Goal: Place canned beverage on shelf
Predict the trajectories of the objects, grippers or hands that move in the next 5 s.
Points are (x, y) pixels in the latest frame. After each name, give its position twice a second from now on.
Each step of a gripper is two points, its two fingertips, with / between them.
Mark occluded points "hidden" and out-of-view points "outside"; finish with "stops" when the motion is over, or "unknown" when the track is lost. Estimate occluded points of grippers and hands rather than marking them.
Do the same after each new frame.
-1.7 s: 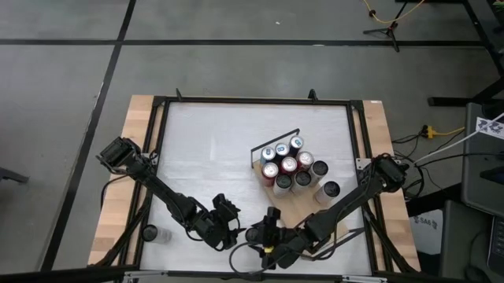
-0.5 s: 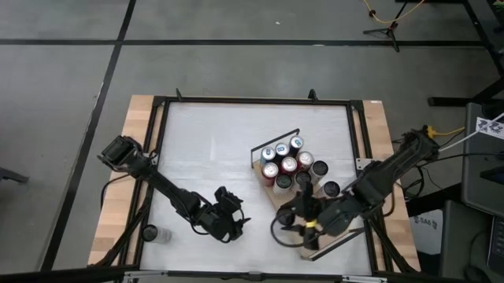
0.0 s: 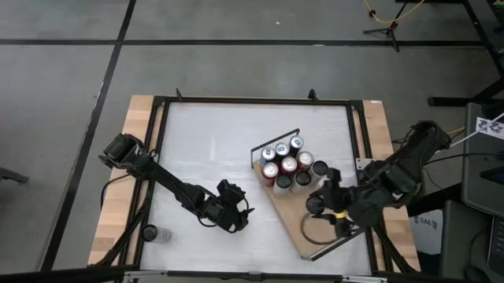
robot's left gripper: (246, 194)/(254, 209) (248, 184)/(257, 198) (248, 181)/(258, 195) (248, 182)/(258, 195) (248, 182)/(258, 195) (248, 182)/(258, 195) (249, 182)/(258, 195) (249, 183)/(258, 196) (230, 191)/(235, 204) (171, 207)/(183, 214) (144, 219)/(161, 225)
robot's right gripper: (312, 215)/(310, 198) (317, 211)/(314, 195) (313, 205)/(311, 190) (311, 207)/(309, 192) (310, 207)/(308, 192) (310, 209)/(308, 191) stops

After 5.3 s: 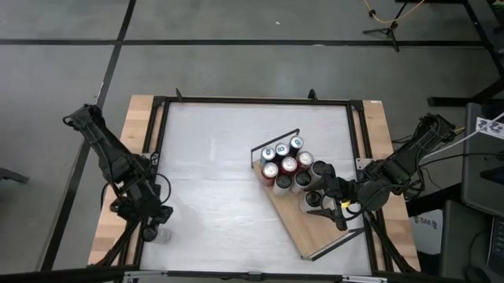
silver can with dark lid: (157, 234) (157, 234) (157, 234) hidden hidden (208, 198) hidden hidden hidden hidden hidden
robot's left gripper: (137, 225)/(156, 230) (139, 233)/(159, 236) (143, 235)/(163, 238) (151, 233)/(164, 236) (174, 218)/(182, 226) (199, 182)/(201, 193) (187, 159)/(186, 172) (185, 177)/(180, 190) (184, 182)/(177, 196) (189, 180)/(184, 196) (190, 179)/(183, 197)
robot's right gripper: (307, 212)/(304, 192) (307, 212)/(304, 192) (307, 212)/(304, 192) (307, 212)/(304, 192) (305, 213)/(302, 193) (303, 204)/(301, 183) (296, 210)/(295, 189) (286, 218)/(286, 197) (282, 214)/(282, 194) stops

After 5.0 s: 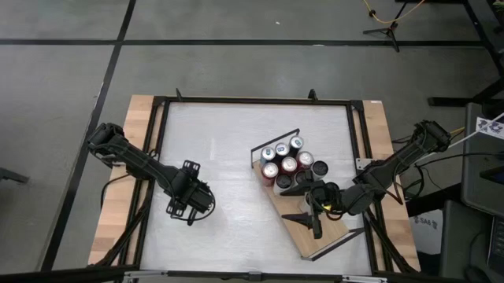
silver can with dark lid: hidden hidden hidden hidden hidden (185, 189) (185, 189) (185, 189) (185, 190) (192, 193) (210, 202)
robot's left gripper: (190, 179)/(183, 197) (189, 178)/(183, 198) (193, 177)/(187, 199) (180, 165)/(186, 188) (164, 179)/(173, 198) (171, 187)/(181, 204) (177, 179)/(190, 194) (182, 179)/(194, 193) (179, 180)/(191, 195) (182, 183)/(191, 195) (213, 192)/(218, 203)

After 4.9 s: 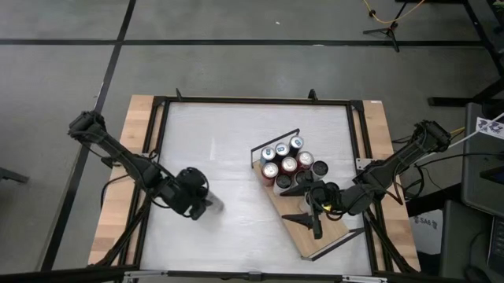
robot's left gripper: (205, 191)/(210, 201) (242, 198)/(245, 211) (254, 208)/(254, 222) (249, 207)/(250, 223) (249, 206)/(251, 224) (249, 207)/(251, 224) (250, 206)/(253, 223) (251, 209)/(253, 226) (253, 208)/(255, 225) stops

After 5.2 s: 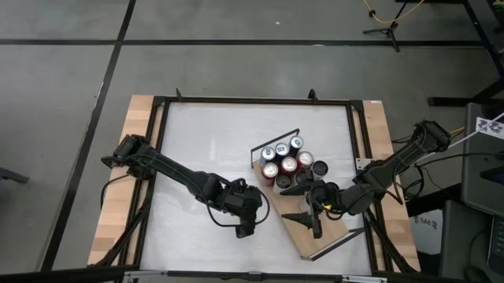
robot's left gripper: (253, 202)/(256, 224) (246, 191)/(247, 215) (218, 166)/(220, 192) (211, 174)/(211, 200) stops
robot's right gripper: (281, 214)/(280, 194) (273, 218)/(273, 197) (247, 226)/(252, 205) (239, 225)/(244, 207) (241, 225)/(247, 207) (241, 224)/(247, 206) (241, 223)/(246, 205) (236, 226)/(240, 206) (242, 229)/(239, 210) (249, 225)/(244, 207) (251, 225)/(245, 207)

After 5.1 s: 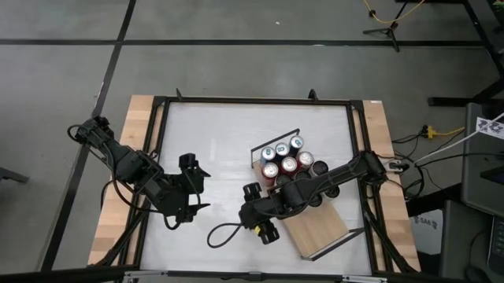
robot's right gripper: (251, 226)/(245, 208) (252, 225)/(246, 208) (252, 224)/(247, 209) (256, 225)/(253, 210) (271, 227)/(268, 210) (285, 220)/(283, 204) (294, 211)/(292, 195) stops

